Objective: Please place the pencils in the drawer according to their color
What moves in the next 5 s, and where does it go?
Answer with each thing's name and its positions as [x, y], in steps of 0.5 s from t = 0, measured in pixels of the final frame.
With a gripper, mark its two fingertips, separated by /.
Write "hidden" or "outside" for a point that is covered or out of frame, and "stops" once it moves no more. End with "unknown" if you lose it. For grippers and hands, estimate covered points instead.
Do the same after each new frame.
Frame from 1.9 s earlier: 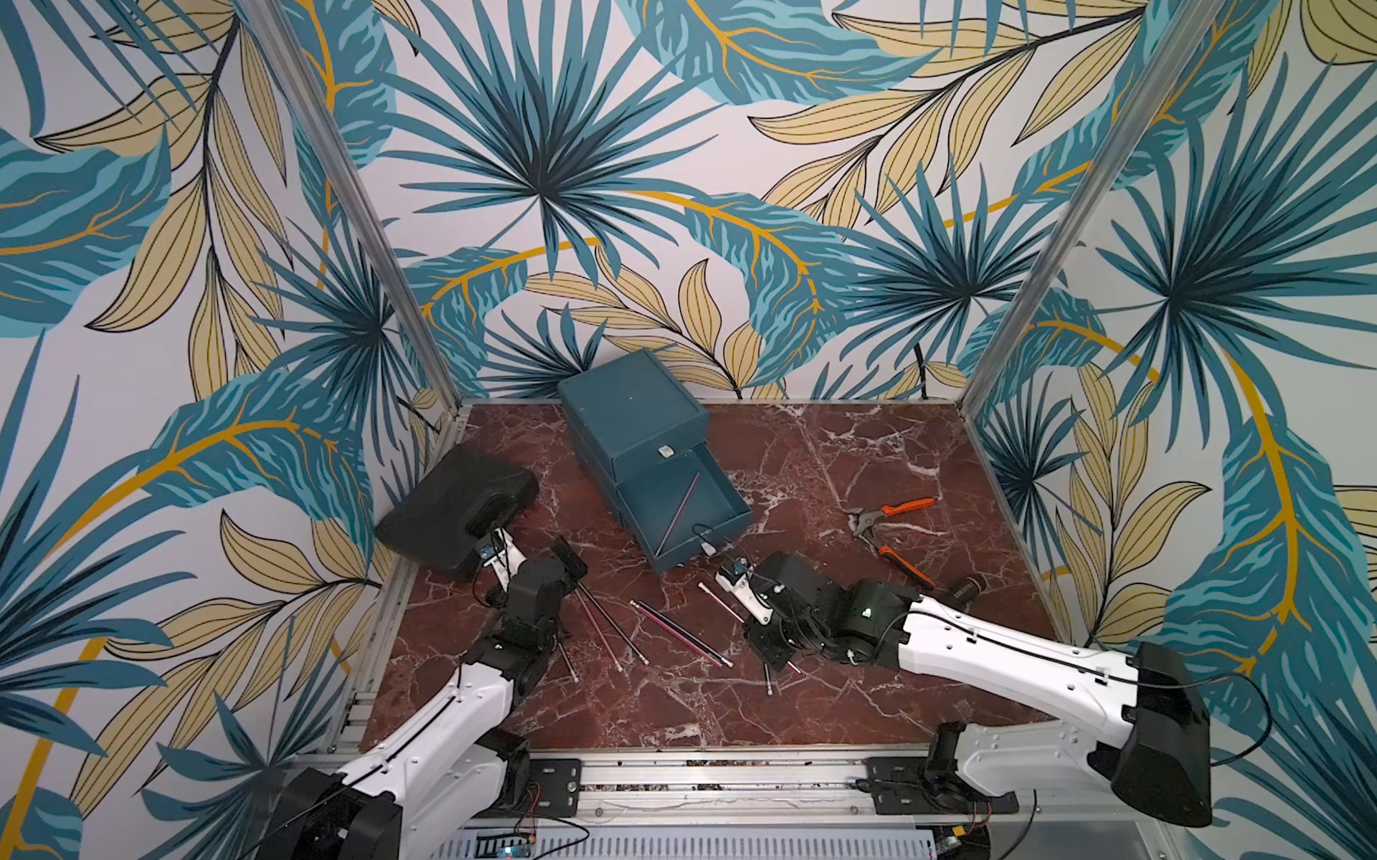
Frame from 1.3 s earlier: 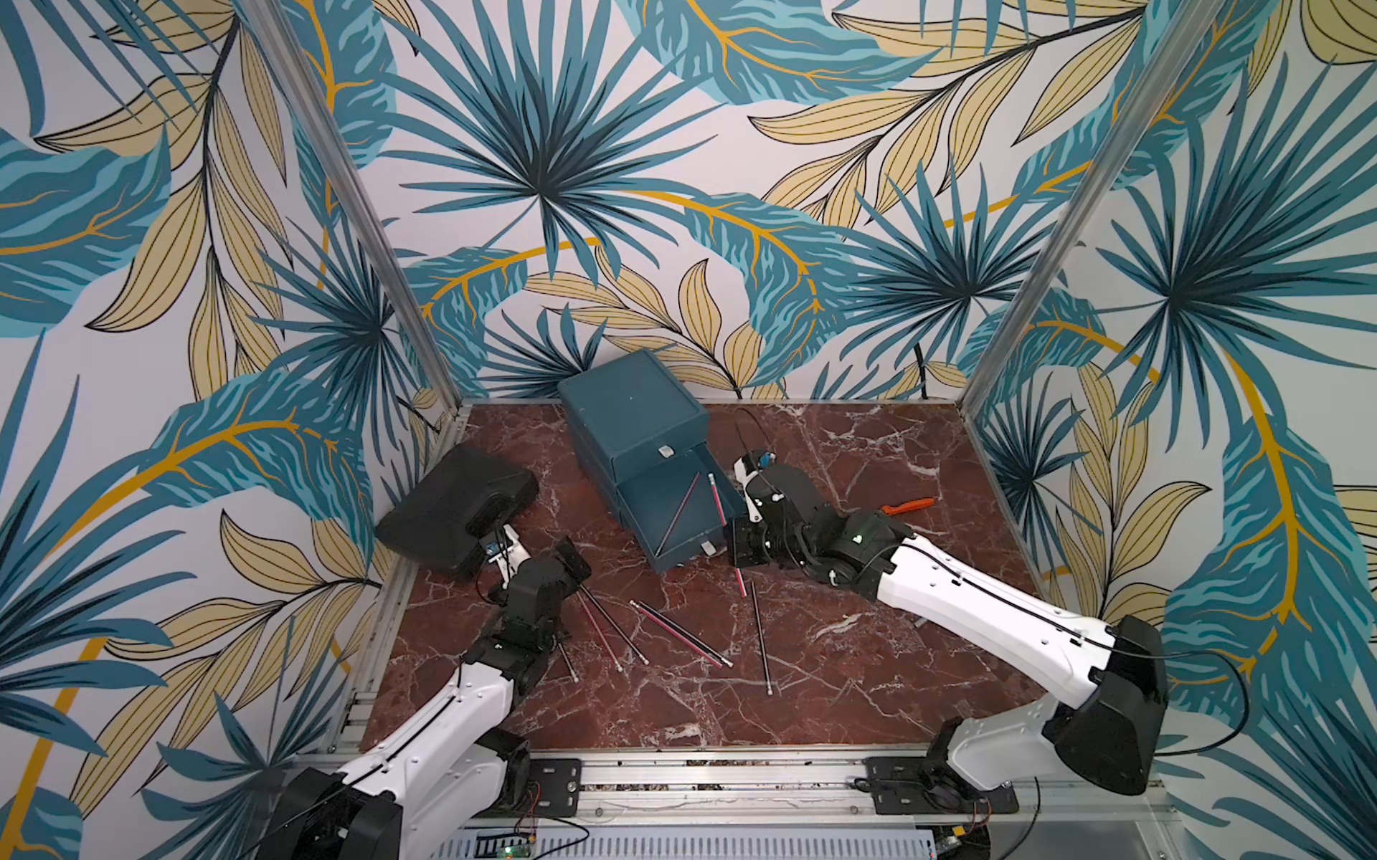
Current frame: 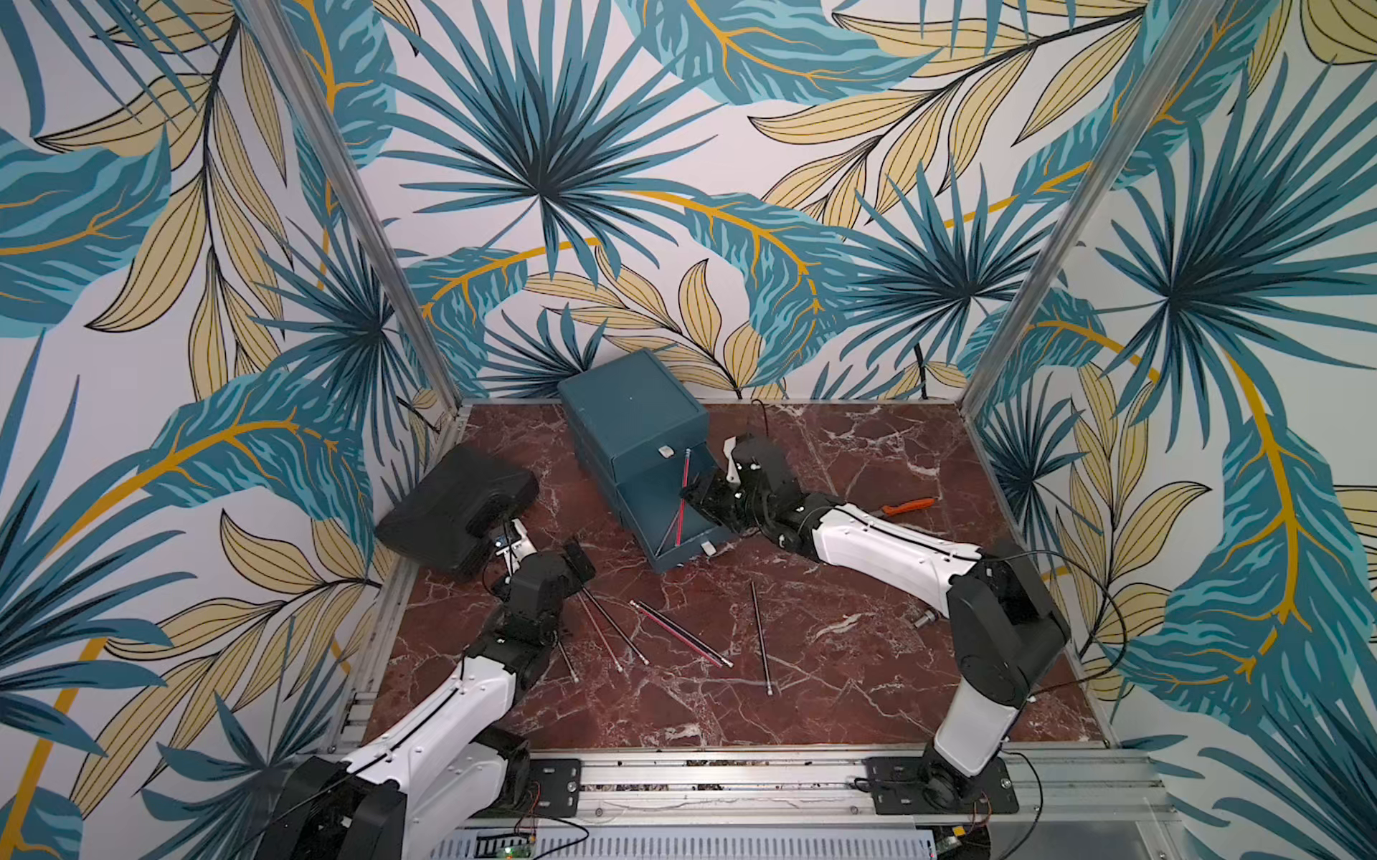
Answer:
robot's right gripper: [681, 492]/[684, 494] [675, 492]/[681, 496] [687, 504]/[695, 505] [678, 580]/[694, 567] [682, 641]/[696, 624] [685, 662]/[698, 644] [686, 661]/[698, 643] [682, 660]/[692, 645] [671, 660]/[678, 651] stops

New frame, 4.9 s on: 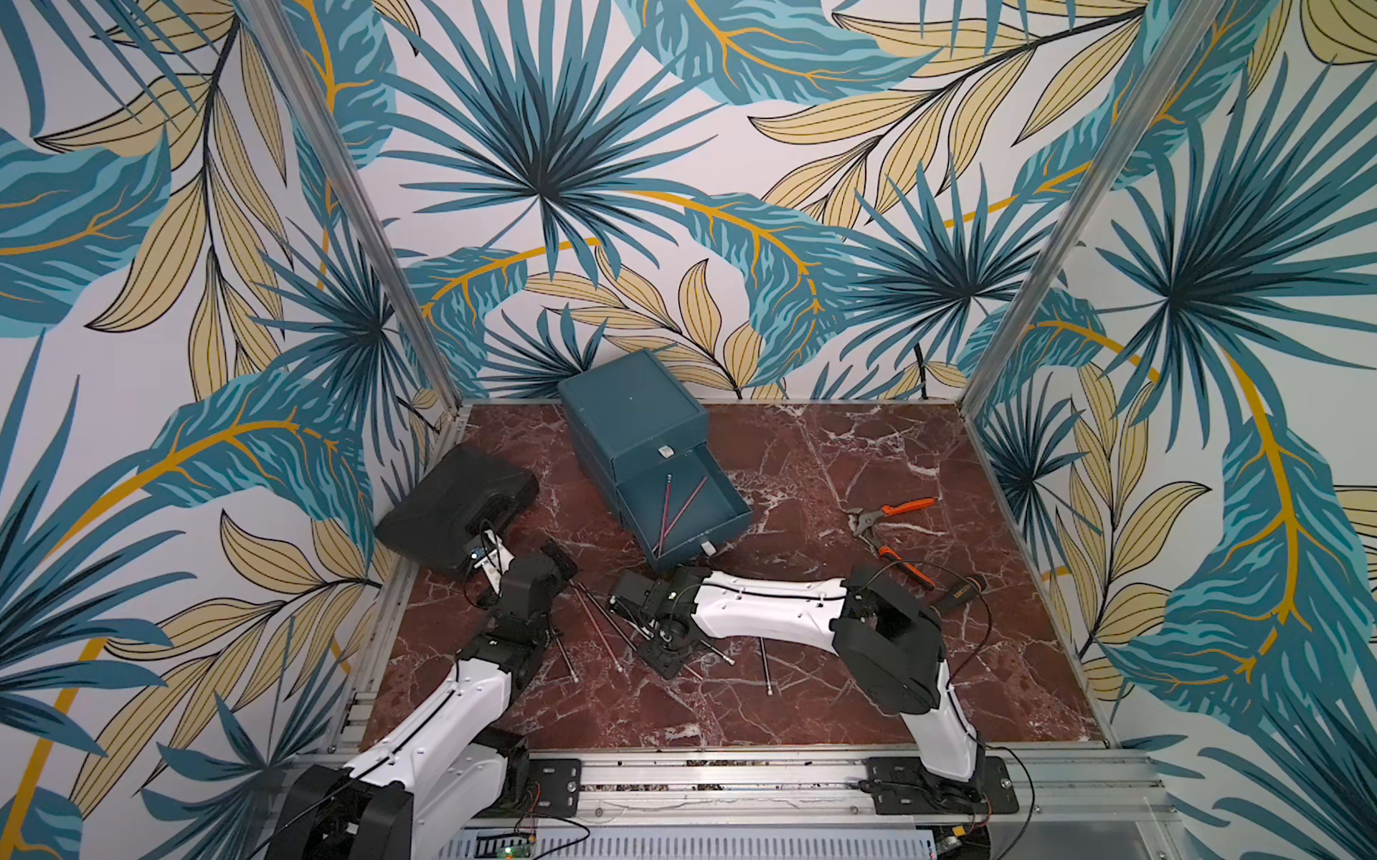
red pencil: [673, 630] [672, 630] [664, 627] [657, 601] [673, 544] [697, 503] [688, 488] [681, 487] [679, 487] [682, 488] [688, 503]
robot's right gripper: [666, 655]/[669, 653] [666, 654]/[669, 651] [660, 645]/[663, 642] [657, 613]/[659, 611] [677, 561]/[680, 559] [693, 516]/[695, 517] [680, 498]/[682, 499] [673, 492]/[676, 493] [674, 496]/[676, 497] [678, 501]/[681, 502] [677, 498]/[690, 502]

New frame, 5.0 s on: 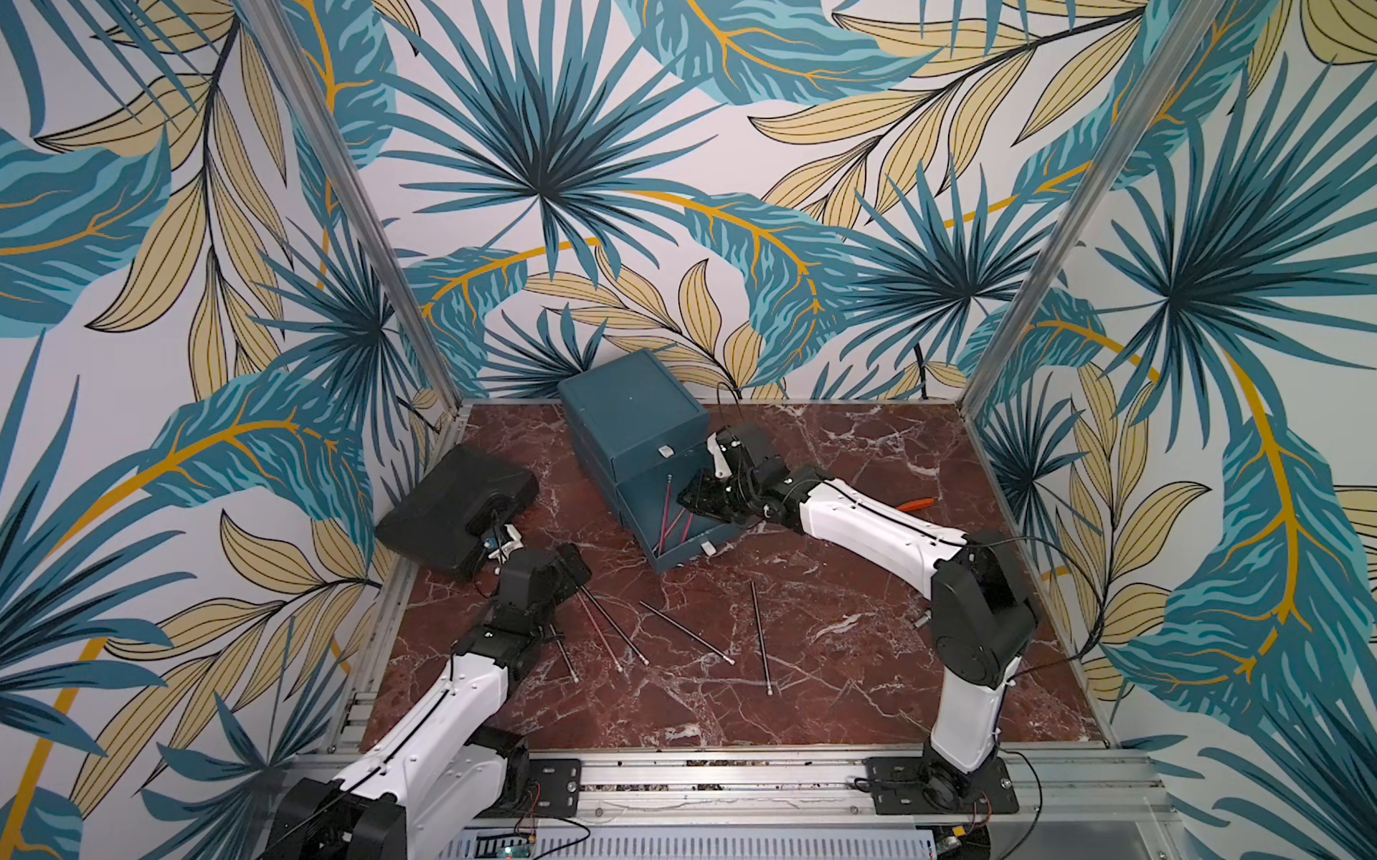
red pencil: [600, 630] [600, 630] [600, 630] [600, 630] [600, 630] [600, 630] [600, 630] [593, 633] [581, 619] [583, 562] [624, 479]
robot's left gripper: [528, 578]/[574, 548] [536, 588]/[581, 559] [554, 614]/[595, 589] [573, 624]/[608, 605] [579, 627]/[607, 612] [590, 629]/[609, 620] [590, 632]/[603, 626] [592, 633]/[596, 631] [582, 625]/[587, 623] [560, 556]/[565, 555] [612, 478]/[618, 478]
robot's right gripper: [677, 498]/[690, 502] [696, 482]/[723, 484] [751, 486]/[808, 479] [777, 485]/[836, 477] [776, 487]/[835, 484] [769, 497]/[826, 491] [771, 496]/[828, 490] [775, 493]/[833, 487] [783, 492]/[841, 490] [786, 486]/[844, 490] [791, 484]/[849, 493]

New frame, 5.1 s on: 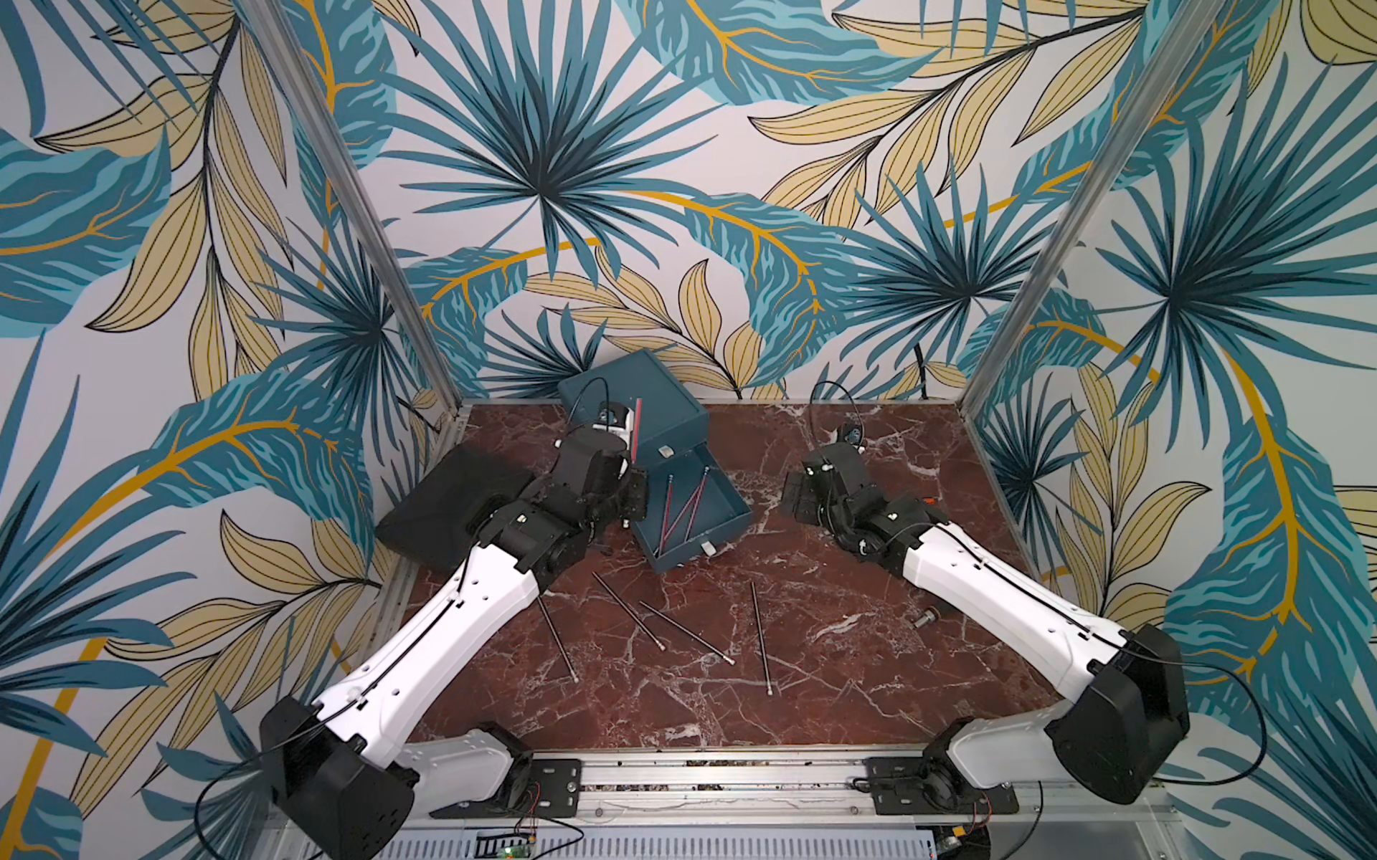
red pencil: [633, 462] [652, 472] [671, 482] [683, 491] [686, 500] stops
robot's left gripper: [632, 469]/[637, 470] [676, 467]/[681, 469] [682, 492]/[686, 493] [680, 505]/[685, 507] [668, 500]/[693, 507] [650, 485]/[704, 497] [597, 492]/[656, 494] [534, 535]/[591, 516] [536, 560]/[590, 541] [551, 568]/[604, 550] [566, 580]/[616, 564]
robot's right gripper: [791, 484]/[848, 494] [784, 489]/[839, 500] [780, 492]/[834, 504] [773, 503]/[821, 514] [757, 516]/[795, 524] [748, 521]/[778, 529] [750, 535]/[778, 545] [750, 540]/[776, 549] [751, 548]/[775, 559] [761, 555]/[785, 567] [754, 545]/[778, 555]

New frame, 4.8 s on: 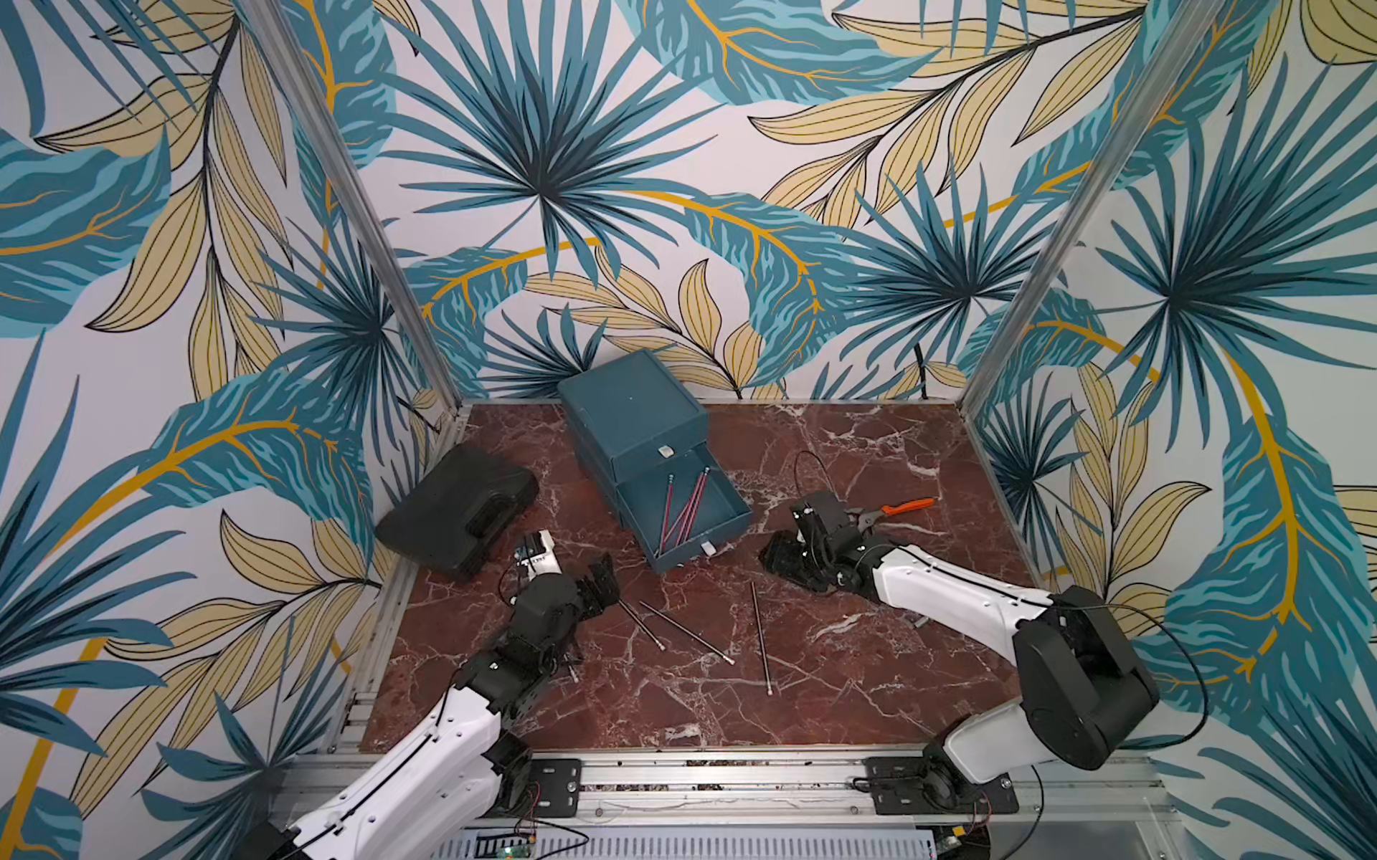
red pencil: [665, 512] [667, 512] [667, 504] [660, 492] [657, 491] [650, 485] [639, 473] hidden hidden hidden hidden
red pencil: [678, 514] [681, 512] [682, 504] [677, 492] [676, 491] [669, 485] [656, 473] hidden hidden hidden hidden
red pencil: [695, 505] [695, 505] [693, 498] [688, 486] [687, 484] [678, 481] [667, 473] hidden hidden hidden hidden
red pencil: [688, 505] [688, 505] [687, 499] [682, 488] [680, 486] [673, 483] [661, 473] hidden hidden hidden hidden
teal drawer with pull tab: [682, 505] [682, 503] [680, 494] [675, 483] [674, 482] [664, 477] [644, 459] [629, 443] [624, 436] stops
robot's right gripper: [760, 556]/[784, 566] [746, 524]/[768, 535] [737, 510]/[758, 521] [722, 500]/[743, 511] [721, 507]/[742, 519] [702, 515]/[723, 525] [676, 489]/[698, 499] [663, 472]/[689, 484] [658, 465]/[688, 480] [659, 457]/[686, 475] [668, 474]/[694, 491]

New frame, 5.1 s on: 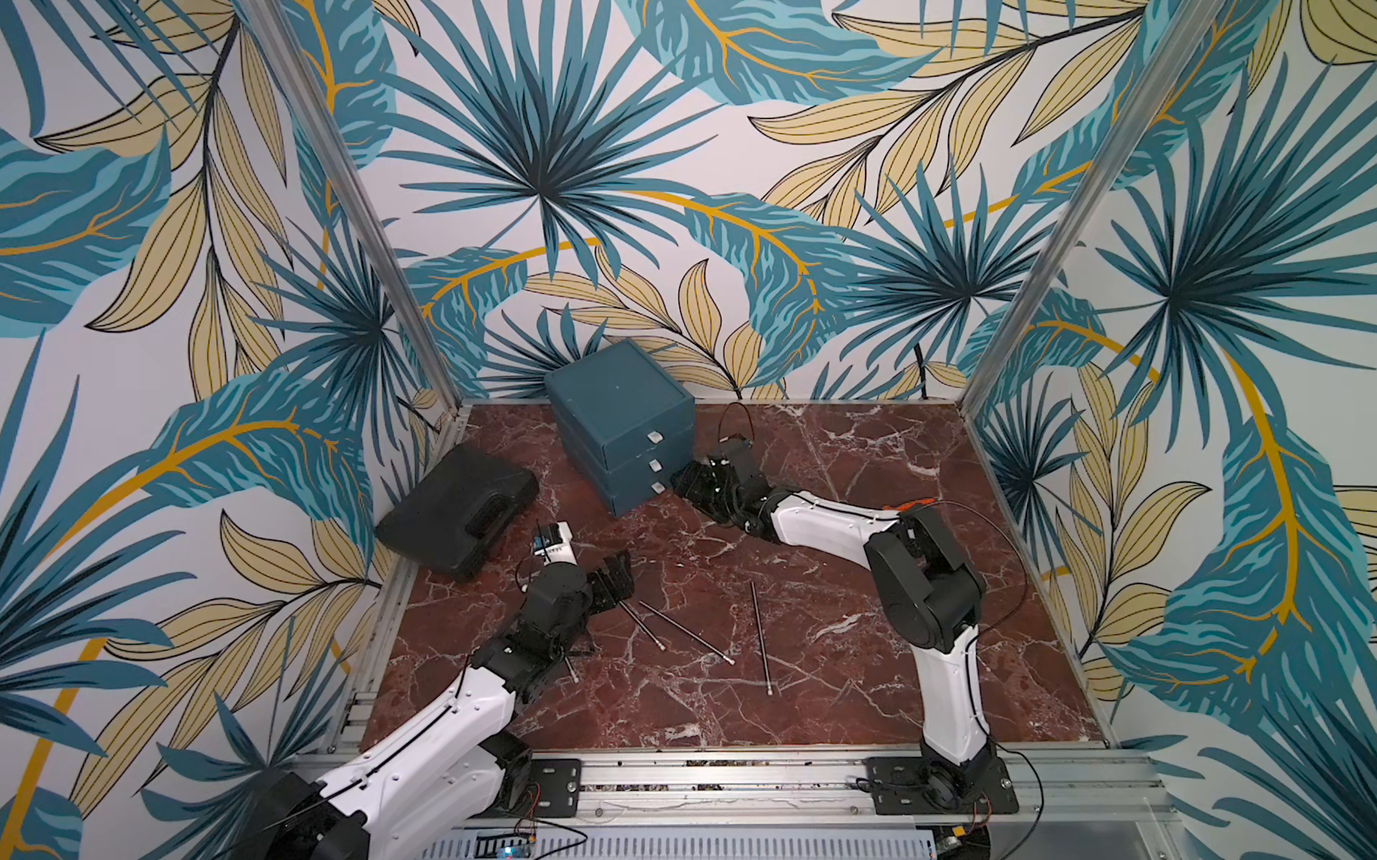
teal drawer with pull tab: [624, 451] [624, 451] [624, 451] [624, 451] [624, 451] [624, 452] [628, 455] [637, 465] [647, 477] [655, 487] [660, 492]
robot's right gripper: [671, 478]/[696, 494] [663, 484]/[677, 495] [657, 483]/[671, 494] [654, 486]/[666, 496] [654, 485]/[662, 492] [656, 485]/[659, 487] [658, 490]/[660, 491] [666, 498]/[667, 499] [678, 511]/[679, 512] [687, 520]/[688, 521] [692, 526]/[693, 527]

